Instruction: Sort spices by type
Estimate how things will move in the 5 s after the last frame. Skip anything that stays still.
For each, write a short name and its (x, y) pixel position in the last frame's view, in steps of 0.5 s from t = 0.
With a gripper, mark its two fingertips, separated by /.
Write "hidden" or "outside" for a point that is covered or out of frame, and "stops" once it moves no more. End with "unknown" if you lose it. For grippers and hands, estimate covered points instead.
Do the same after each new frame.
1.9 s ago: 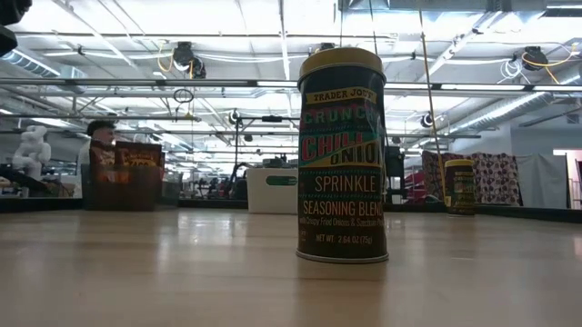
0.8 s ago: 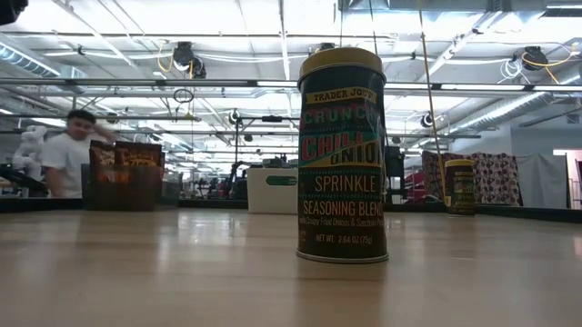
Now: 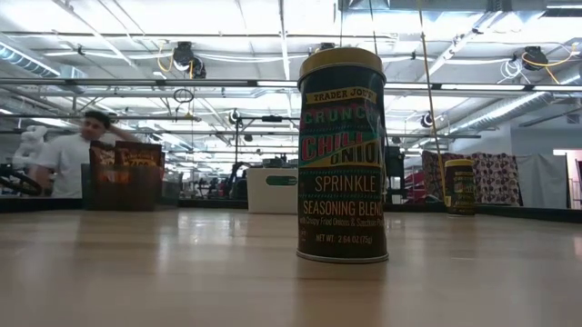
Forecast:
chili onion seasoning can with yellow lid: (342, 155) (342, 155) (342, 155) (342, 155) (342, 155) (342, 155) (342, 155) (342, 155) (341, 133) (338, 77) hidden
robot's left gripper: outside outside (369, 13)/outside (376, 44)/outside (366, 87)/(374, 45) (359, 99)/(364, 65) (355, 104)/(357, 72) (356, 122)/(363, 92) (358, 118)/(365, 91) (352, 61)/(358, 17) outside

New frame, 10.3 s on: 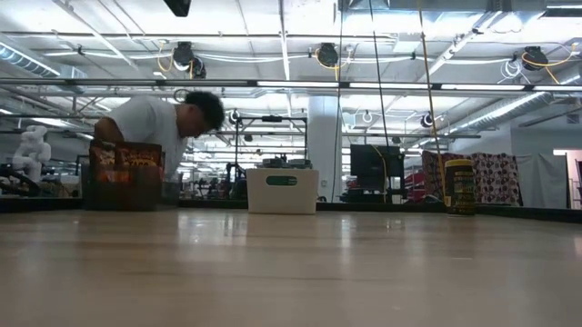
chili onion seasoning can with yellow lid: hidden hidden hidden hidden hidden hidden hidden (452, 86) (280, 93) (292, 138) (304, 144)
robot's left gripper: outside outside outside outside outside outside outside outside (159, 24)/outside stops
robot's right gripper: outside outside outside outside outside outside outside (464, 13)/(472, 58) (280, 95)/(299, 115) (302, 107)/(321, 124) (311, 110)/(329, 126)

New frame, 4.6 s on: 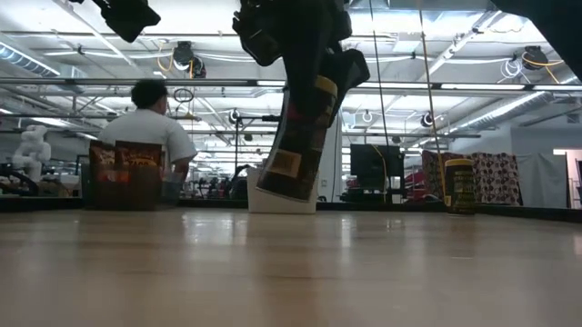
chili onion seasoning can with yellow lid: (298, 137) (306, 145) (307, 149) (308, 167) stops
robot's left gripper: (158, 21)/outside (158, 22)/outside (158, 22)/outside (158, 22)/outside (158, 22)/outside (161, 25)/outside outside (317, 30)/outside (324, 83)/(336, 55) (320, 89)/(329, 64) (317, 77)/(322, 42)
robot's right gripper: (305, 107)/(324, 124) (312, 114)/(330, 129) (314, 118)/(331, 133) (310, 116)/(333, 134) (304, 99)/(326, 120) (300, 67)/(318, 88) outside/(363, 5) (433, 4)/(440, 18) outside/(464, 12) outside/(460, 7) outside/(461, 5)

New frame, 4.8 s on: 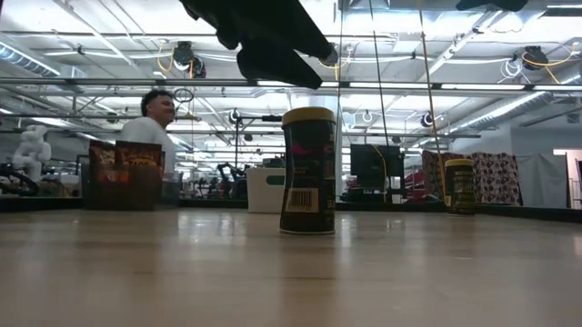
chili onion seasoning can with yellow lid: (308, 171) (308, 171) (308, 171) (308, 171) (308, 171) (308, 171) (314, 160) hidden hidden hidden hidden
robot's left gripper: (319, 83)/(326, 52) (318, 80)/(325, 53) (322, 84)/(327, 69) (325, 114)/(327, 104) (324, 132)/(325, 127) (321, 143)/(323, 138) (321, 142)/(323, 138) (301, 17)/outside outside outside outside
robot's right gripper: outside/(460, 7) outside/(455, 6) outside/(452, 9) outside/(453, 9) outside/(453, 10) outside/(453, 10) outside/(453, 10) outside/(452, 9) outside outside outside

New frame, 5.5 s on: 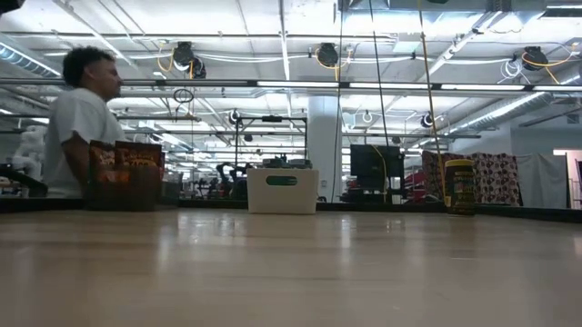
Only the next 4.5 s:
robot's left gripper: outside outside outside outside outside outside outside outside (215, 11)/outside (216, 32)/(218, 14)
robot's right gripper: outside outside outside outside outside/(378, 6) (417, 68)/(433, 77) (451, 112)/(467, 112) (435, 144)/(452, 144) (438, 152)/(455, 152) (447, 174)/(465, 174)

